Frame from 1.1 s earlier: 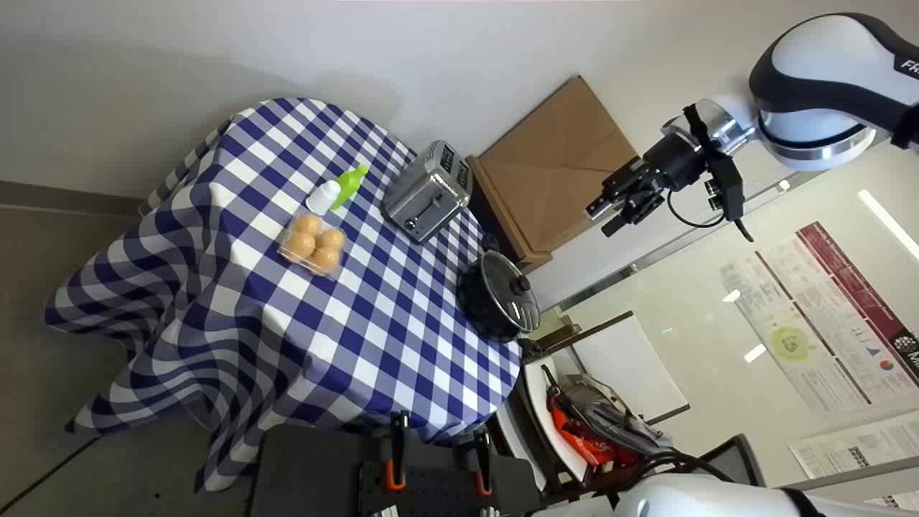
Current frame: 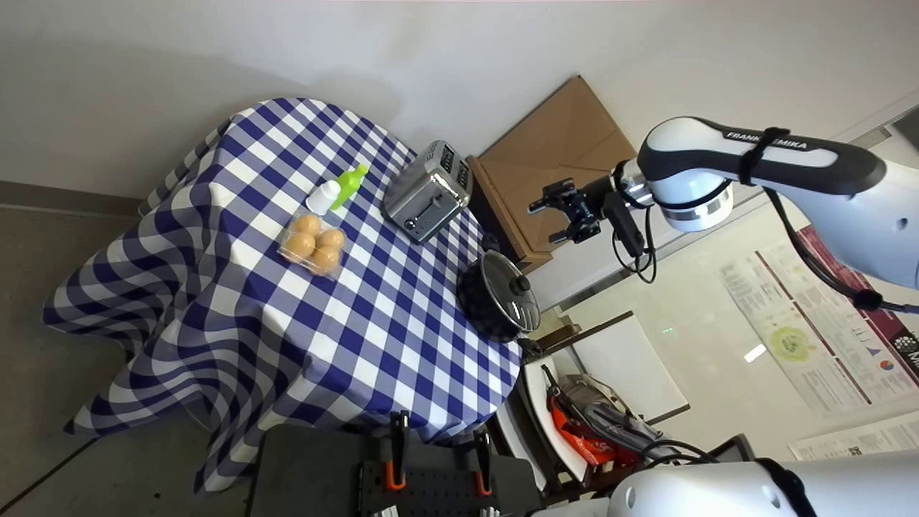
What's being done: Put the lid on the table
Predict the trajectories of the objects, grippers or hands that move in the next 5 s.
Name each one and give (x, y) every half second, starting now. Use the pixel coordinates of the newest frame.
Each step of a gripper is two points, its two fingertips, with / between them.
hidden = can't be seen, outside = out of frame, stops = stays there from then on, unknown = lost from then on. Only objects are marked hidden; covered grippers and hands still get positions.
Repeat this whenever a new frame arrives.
glass pot lid with black knob: (510, 292) (510, 292) (510, 292) (510, 292) (510, 292) (510, 292) (515, 289) (518, 267) (485, 250) (441, 258) (425, 277)
gripper: (549, 239)/(529, 213) (547, 261)/(527, 236) (545, 284)/(526, 260) (538, 292)/(519, 269) (529, 290)/(514, 272) (527, 291)/(516, 280) (531, 291)/(520, 279) (545, 267)/(535, 254) (504, 241)/(492, 230) (461, 248)/(447, 239) (445, 270)/(431, 262)

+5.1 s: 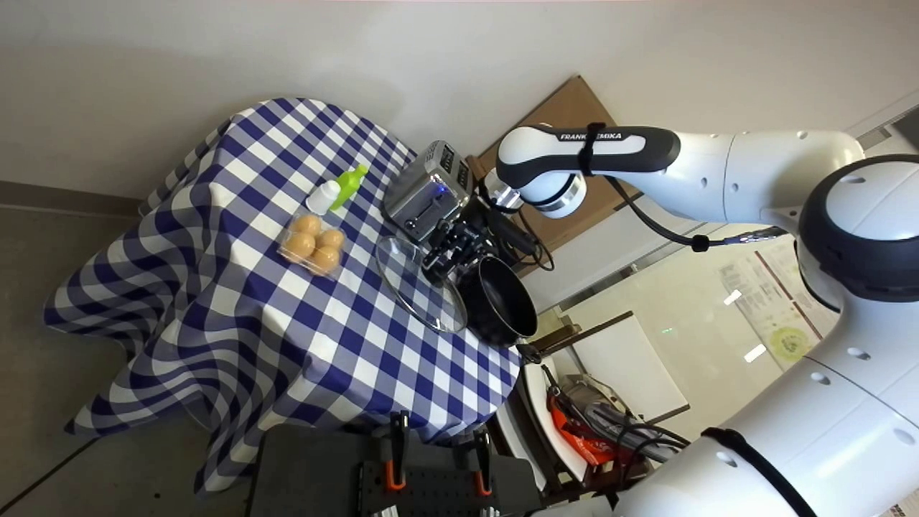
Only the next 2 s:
gripper: (441, 274)/(426, 268) (430, 282)/(415, 277) (423, 280)/(408, 277) (427, 276)/(403, 270) (453, 274)/(429, 258)

